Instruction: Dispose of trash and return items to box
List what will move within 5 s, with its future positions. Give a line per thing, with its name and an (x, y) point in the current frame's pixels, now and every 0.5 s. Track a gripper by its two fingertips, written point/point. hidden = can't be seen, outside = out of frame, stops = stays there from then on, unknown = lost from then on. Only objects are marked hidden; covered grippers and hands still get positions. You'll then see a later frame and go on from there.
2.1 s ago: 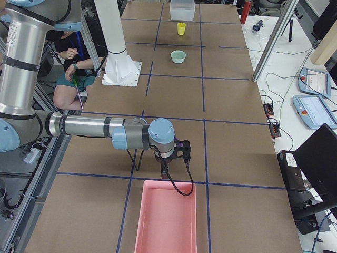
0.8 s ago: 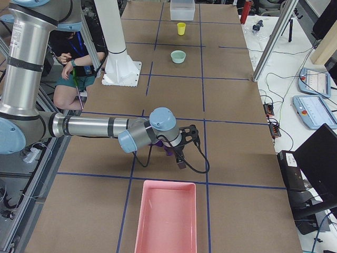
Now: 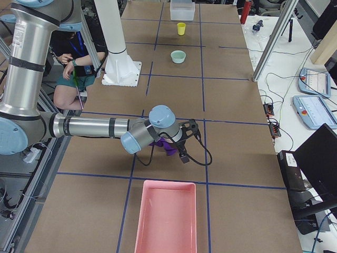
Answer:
yellow cup: (181, 29) (181, 29) (181, 29) (181, 29) (181, 27) (182, 15) (183, 4) (184, 1) (184, 4) stops
robot's left gripper: outside/(193, 4) (193, 9)/(190, 14) (187, 19)/(186, 22) (184, 25)/(183, 27) (183, 27)/(183, 27) (182, 19)/(182, 19) (186, 2)/(185, 2) outside (184, 1)/(184, 1) (185, 0)/(185, 1) outside

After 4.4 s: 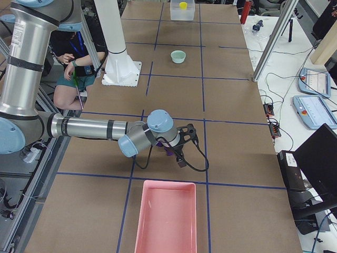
pale green bowl: (178, 56) (178, 56) (178, 56) (178, 56) (178, 56) (178, 57) (179, 58) (181, 52) (188, 35) (192, 18) (190, 6)
robot's left gripper: (184, 1)/(184, 1) outside outside/(193, 3) (193, 23)/(192, 27) (183, 49)/(185, 53) (181, 52)/(182, 56) (179, 54)/(180, 56) (180, 49)/(180, 50) (190, 33)/(190, 33) (195, 14)/(195, 14) (193, 2)/(192, 3)

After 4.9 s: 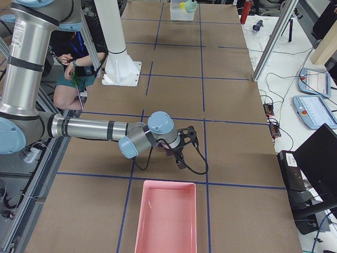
pale green bowl: (191, 6) (187, 5) (184, 4) (183, 6) (183, 10) stops
robot's left gripper: (193, 3)/(193, 3) (187, 2)/(187, 2) outside/(185, 0) (185, 0)/(185, 1) outside outside stops
robot's right gripper: (180, 149)/(184, 165) (180, 149)/(184, 165) (180, 148)/(185, 165) (181, 148)/(185, 165) (183, 144)/(187, 160) (186, 119)/(188, 133) (176, 122)/(177, 132) (168, 131)/(169, 140) (168, 135)/(169, 143) (169, 140)/(169, 141) (170, 129)/(170, 130)

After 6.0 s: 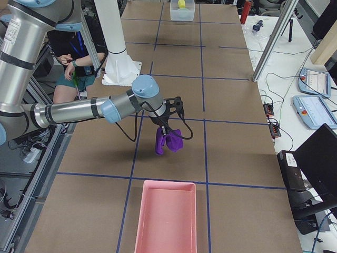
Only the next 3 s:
purple cloth: (168, 141) (173, 168) (178, 194) (175, 200) (172, 205) stops
robot's right gripper: (168, 135)/(168, 136) (172, 162)/(172, 162) (178, 182)/(178, 183) (181, 169)/(184, 184) (201, 132)/(206, 151) (198, 123)/(203, 139) (189, 128)/(193, 144)

